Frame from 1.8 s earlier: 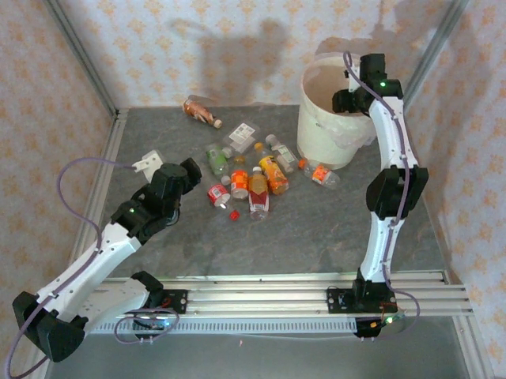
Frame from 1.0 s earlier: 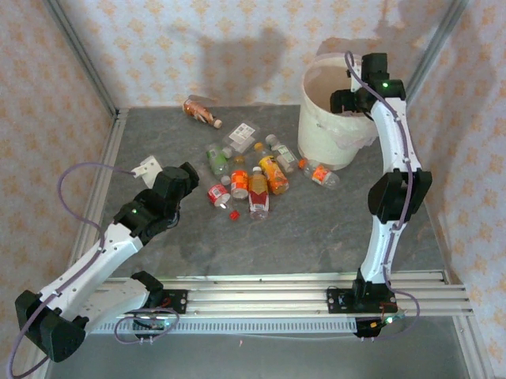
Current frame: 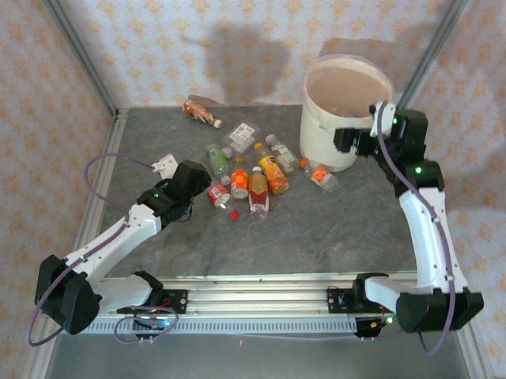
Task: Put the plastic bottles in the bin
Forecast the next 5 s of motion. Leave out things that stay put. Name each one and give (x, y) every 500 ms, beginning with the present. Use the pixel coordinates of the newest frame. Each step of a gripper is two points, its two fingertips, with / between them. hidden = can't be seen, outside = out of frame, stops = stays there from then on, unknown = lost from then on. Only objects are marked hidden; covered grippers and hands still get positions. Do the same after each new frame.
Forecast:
clear bottle with orange cap: (319, 174) (319, 174) (319, 174) (318, 174) (317, 174) (310, 168) (304, 149) (297, 111) (319, 110) (341, 109) hidden
cola bottle with red cap: (215, 190) (215, 190) (215, 190) (215, 190) (212, 191) (206, 196) (203, 197) (205, 197) stops
robot's left gripper: (172, 188)/(198, 172) (175, 188)/(199, 170) (176, 188)/(200, 170) (173, 190)/(197, 172) (169, 192)/(193, 174) (172, 194)/(196, 176) (182, 204)/(204, 186) (187, 206)/(210, 190) (179, 202)/(202, 185) (169, 202)/(192, 183) (168, 205)/(191, 186)
robot's right gripper: (340, 131)/(370, 130) (306, 188)/(330, 177) (314, 197)/(335, 182) (314, 193)/(330, 177) (317, 190)/(326, 180) (312, 185)/(321, 175) (307, 167)/(317, 156) (302, 131)/(312, 117) (342, 106)/(352, 92) (352, 113)/(362, 96) (350, 120)/(362, 96)

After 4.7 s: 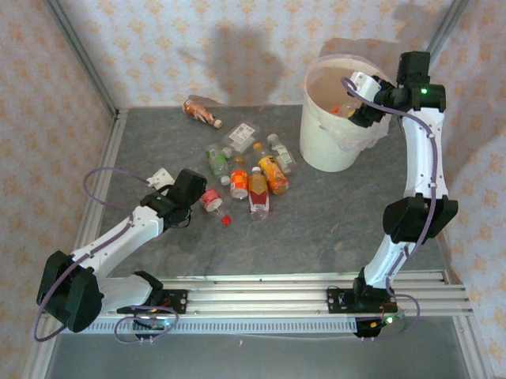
cola bottle with red cap: (207, 195) (208, 195) (208, 194) (209, 194) (209, 193) (208, 194) (205, 187) (205, 161) (226, 141) (257, 134) (261, 136)
robot's left gripper: (169, 203)/(191, 184) (168, 206)/(191, 187) (168, 206)/(190, 186) (179, 201)/(203, 183) (201, 208)/(223, 193) (204, 212)/(222, 201) (205, 211)/(219, 204) (195, 179)/(211, 174) (231, 157)/(244, 158) (258, 151)/(266, 158) (262, 154)/(268, 162)
robot's right gripper: (351, 114)/(362, 92) (346, 121)/(364, 93) (338, 103)/(369, 91) (317, 125)/(342, 125) (318, 131)/(344, 134) (317, 135)/(344, 137) (315, 136)/(342, 137) (316, 132)/(341, 134) (295, 123)/(311, 125) (269, 121)/(278, 116) (253, 118)/(259, 113)

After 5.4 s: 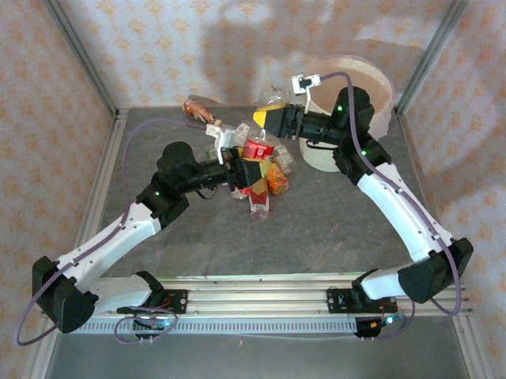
cola bottle with red cap: (262, 136) (277, 128) (309, 95) (348, 72) (341, 77) (340, 85) (340, 93) (340, 99) (339, 102) stops
robot's left gripper: (263, 154)/(269, 162) (255, 151)/(271, 162) (218, 148)/(245, 148) (201, 157)/(229, 152) (197, 160)/(226, 155) (197, 162)/(226, 157) (197, 165)/(226, 159) (198, 166)/(227, 160) (193, 169)/(221, 158) (184, 173)/(211, 159) (187, 176)/(213, 162)
robot's right gripper: (255, 116)/(259, 113) (267, 110)/(274, 106) (298, 75)/(311, 73) (353, 47)/(369, 48) (332, 56)/(345, 55) (313, 91)/(330, 89) (311, 83)/(332, 82) (313, 81)/(341, 81) (275, 120)/(303, 112) (271, 164)/(300, 163) (253, 197)/(280, 195)

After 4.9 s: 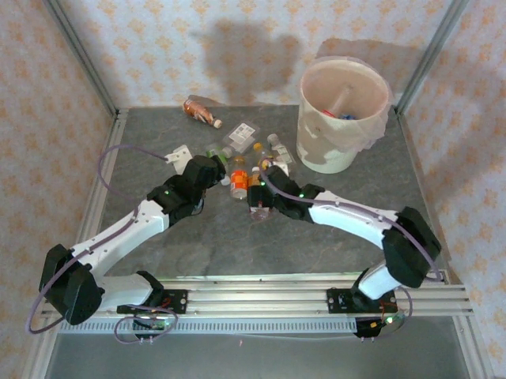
tea bottle with red and gold label: (259, 194) (259, 194) (260, 192) (258, 177) (261, 139) (302, 93) (344, 71) (361, 85) (360, 102) (359, 111) (358, 111)
robot's right gripper: (254, 192)/(282, 191) (247, 207)/(272, 206) (254, 209)/(271, 208) (253, 196)/(271, 195) (254, 161)/(272, 160) (290, 103)/(309, 101) (338, 88)/(357, 90) (356, 104)/(375, 106) (365, 99)/(394, 102) (363, 95)/(396, 101) (322, 97)/(352, 99)

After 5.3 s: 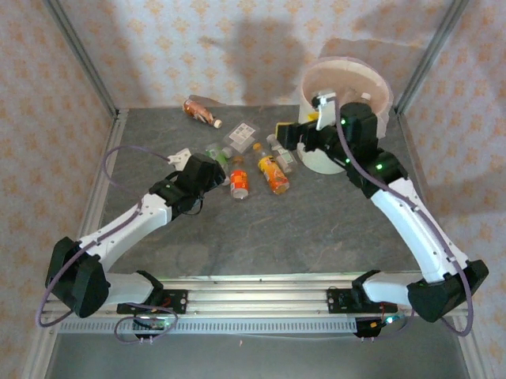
green-label bottle: (218, 163) (218, 163) (218, 163) (219, 163) (218, 161) (214, 152) (213, 143) (229, 134) (232, 133) (238, 132) (267, 114)
robot's left gripper: (188, 183)/(214, 169) (199, 179)/(225, 167) (200, 166)/(224, 157) (202, 155)/(223, 148) (202, 156)/(220, 149) (206, 157)/(219, 152) (204, 115)/(217, 109) (225, 111)/(237, 107) (228, 113)/(239, 108) (225, 115)/(241, 108) (203, 120)/(224, 111)
robot's right gripper: (280, 125)/(308, 116) (275, 140)/(303, 130) (276, 141)/(305, 130) (278, 141)/(307, 130) (279, 142)/(308, 132) (277, 146)/(306, 137) (264, 144)/(288, 138) (235, 151)/(250, 141) (219, 149)/(237, 140) (222, 143)/(235, 137) (256, 127)/(272, 124)

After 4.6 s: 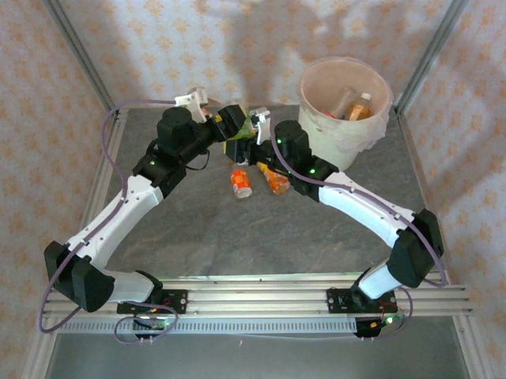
green-label bottle: (240, 132) (274, 109) (320, 85) (355, 82) (353, 76) (333, 91) (321, 103) stops
orange-label NFC bottle: (240, 178) (240, 178) (240, 178) (240, 178) (240, 178) (240, 178) (240, 178) (240, 178) (240, 176) (247, 161) (265, 141)
robot's left gripper: (224, 116)/(242, 108) (200, 121)/(221, 112) (165, 158)/(190, 144) (170, 172)/(195, 157) (171, 173)/(196, 158) (170, 176)/(195, 160) (181, 180)/(206, 166) (216, 185)/(241, 176) (233, 190)/(250, 187) (237, 175)/(251, 174) (261, 156)/(271, 161)
robot's right gripper: (225, 141)/(238, 136) (259, 124)/(275, 120) (300, 96)/(318, 96) (341, 91)/(358, 93) (335, 83)/(349, 90) (333, 66)/(349, 85) (328, 59)/(346, 80) (320, 96)/(345, 104) (323, 103)/(350, 109) (311, 114)/(336, 117) (288, 118)/(305, 119)

